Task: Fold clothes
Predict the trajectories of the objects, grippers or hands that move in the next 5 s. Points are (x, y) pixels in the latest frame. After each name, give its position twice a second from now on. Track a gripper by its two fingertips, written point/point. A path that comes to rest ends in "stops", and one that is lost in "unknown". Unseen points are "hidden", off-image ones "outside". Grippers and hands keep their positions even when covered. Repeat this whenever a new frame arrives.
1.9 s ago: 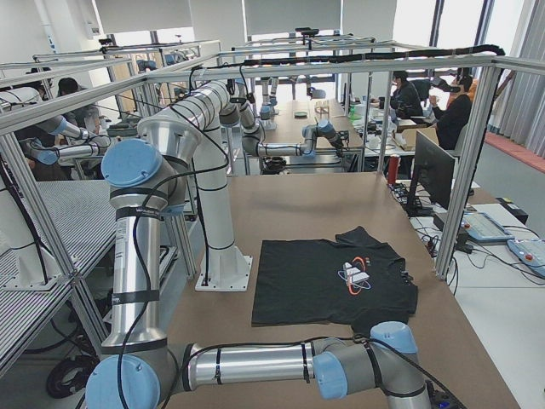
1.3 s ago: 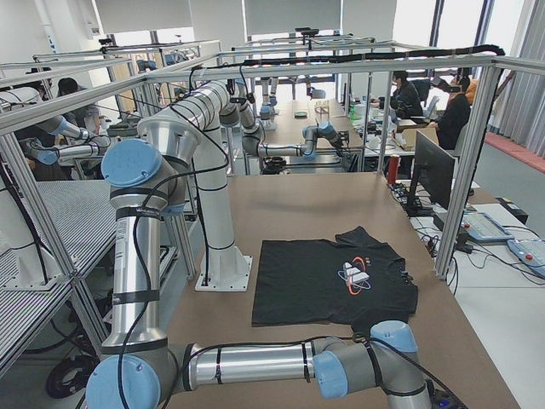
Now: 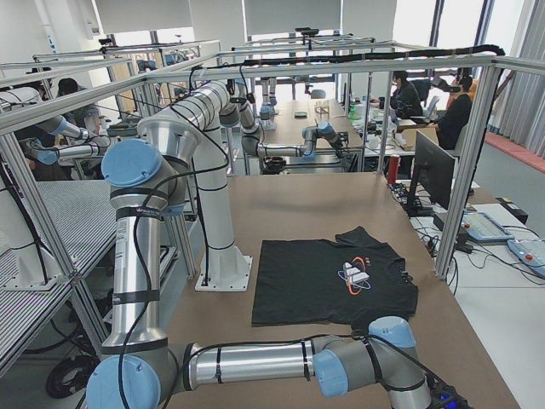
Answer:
left gripper: (346, 171)/(349, 170) (346, 171)/(349, 169) (346, 171)/(349, 169) (348, 176)/(352, 174) (352, 182)/(355, 180) (358, 190)/(362, 188) (365, 198)/(369, 196) (369, 202)/(372, 200) stops
right gripper: outside outside outside outside (447, 403)/(455, 401) (431, 382)/(438, 380) (415, 361)/(422, 358) (405, 355)/(411, 352) (398, 358)/(404, 354) (392, 354)/(397, 351) (389, 337)/(392, 335)

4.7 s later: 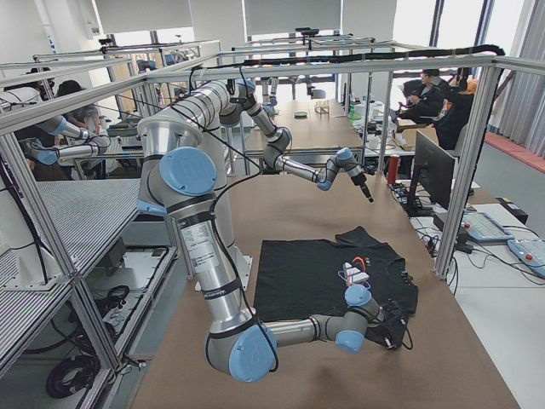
left gripper: (370, 203)/(374, 201) (370, 203)/(374, 201) (370, 203)/(374, 202) (370, 205)/(373, 203) (370, 206)/(373, 204) (365, 213)/(369, 212) (361, 221)/(364, 219) (356, 228)/(360, 226) stops
right gripper: (391, 349)/(394, 348) (388, 327)/(391, 325) (386, 307)/(389, 305) (384, 291)/(387, 290) (382, 275)/(385, 274) (383, 278)/(386, 276) (385, 281)/(388, 279) (386, 284)/(389, 282) stops

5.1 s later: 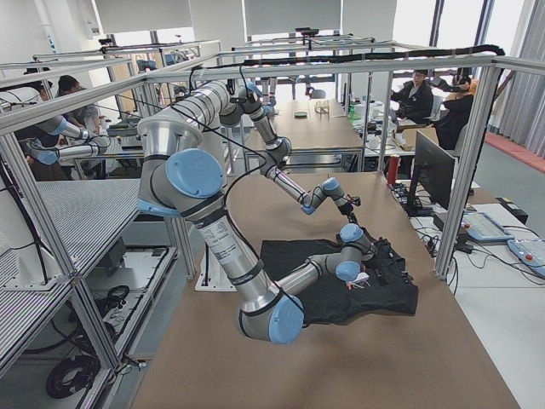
left gripper: (357, 229)/(360, 228) (359, 229)/(362, 228) (362, 231)/(364, 229) (368, 242)/(371, 241) (371, 249)/(374, 248) (365, 240)/(368, 239) (343, 231)/(347, 230) (317, 223)/(322, 222) (307, 222)/(311, 221) (303, 224)/(307, 223) (303, 225)/(307, 224)
right gripper: (383, 286)/(387, 284) (383, 289)/(387, 286) (382, 291)/(387, 288) (382, 293)/(388, 290) (381, 293)/(387, 290) (373, 291)/(379, 288) (351, 296)/(357, 293) (325, 303)/(332, 300) (299, 313)/(306, 309) (273, 323)/(280, 320) (266, 324)/(272, 320)

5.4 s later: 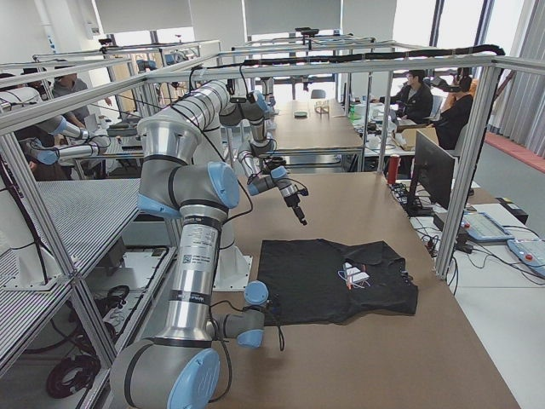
black printed T-shirt: (333, 281) (333, 281) (333, 281) (333, 281) (333, 281) (333, 281) (333, 281) (333, 281) (332, 280) (332, 277) (322, 274)
left gripper: (303, 225)/(307, 224) (297, 228)/(301, 227) (292, 232)/(296, 230) (285, 235)/(289, 233) (274, 237)/(278, 236) (266, 239)/(269, 238) (265, 240)/(268, 239) (264, 240)/(267, 239) (265, 234)/(267, 234) (266, 227)/(269, 227) (264, 217)/(267, 217)
right gripper: (260, 325)/(266, 321) (259, 324)/(264, 321) (259, 323)/(263, 321) (258, 322)/(261, 320) (259, 322)/(261, 320) (259, 321)/(261, 320) (259, 321)/(261, 319) (259, 319)/(261, 318) (261, 307)/(264, 306) (265, 291)/(268, 290) (261, 274)/(264, 273)

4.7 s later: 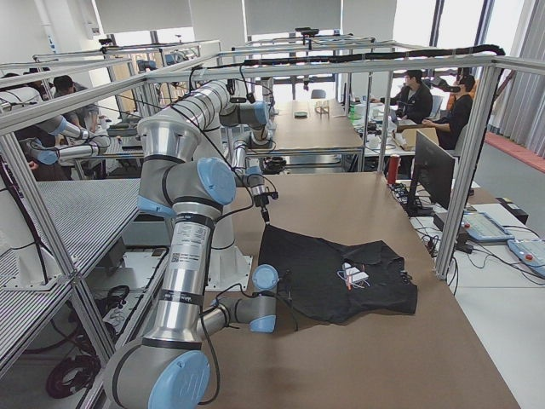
black printed T-shirt: (331, 276) (315, 272) (303, 269) (312, 272) (325, 274) (328, 275) (331, 277) (334, 278) (336, 279) stops
left gripper: (267, 224)/(269, 224) (262, 211)/(265, 211) (260, 200)/(263, 200) (269, 203)/(272, 203) (284, 204)/(287, 204) (303, 211)/(305, 209) (321, 217)/(324, 215) (334, 222)/(337, 220) (342, 225)/(344, 223) stops
right gripper: (267, 284)/(269, 283) (258, 267)/(260, 266) (252, 252)/(255, 252) (274, 259)/(276, 259) (298, 255)/(300, 255) (317, 263)/(320, 263) (337, 271)/(339, 271) (355, 285)/(357, 283) (368, 298)/(371, 297) (371, 303)/(374, 301) (373, 307)/(378, 305)

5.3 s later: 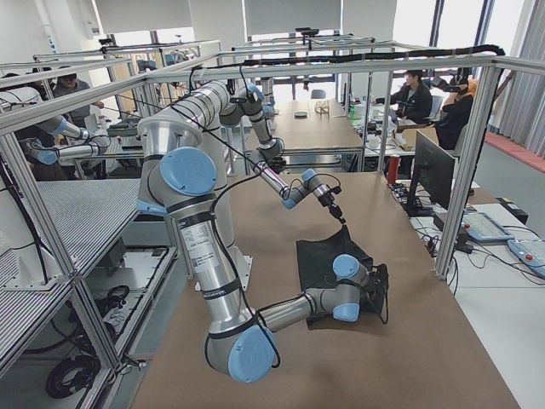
black printed T-shirt: (338, 280) (338, 281) (339, 282) (339, 283) (339, 283) (339, 282) (338, 281) (338, 280) (324, 278) (316, 278) (311, 277)
left gripper: (342, 225)/(346, 222) (342, 220)/(347, 217) (342, 215)/(347, 211) (342, 210)/(348, 206) (339, 209)/(346, 204) (339, 209)/(346, 204) (339, 209)/(346, 204) (339, 209)/(346, 204) (340, 207)/(347, 203) (337, 210)/(344, 206) (333, 214)/(340, 211)
right gripper: (375, 310)/(380, 308) (358, 314)/(364, 311) (341, 319)/(348, 315) (325, 323)/(331, 319) (313, 328)/(318, 326) (310, 324)/(314, 323) (309, 318)/(313, 317) (309, 312)/(312, 311) (286, 286)/(289, 284) (282, 278)/(285, 276) (284, 277)/(288, 275)

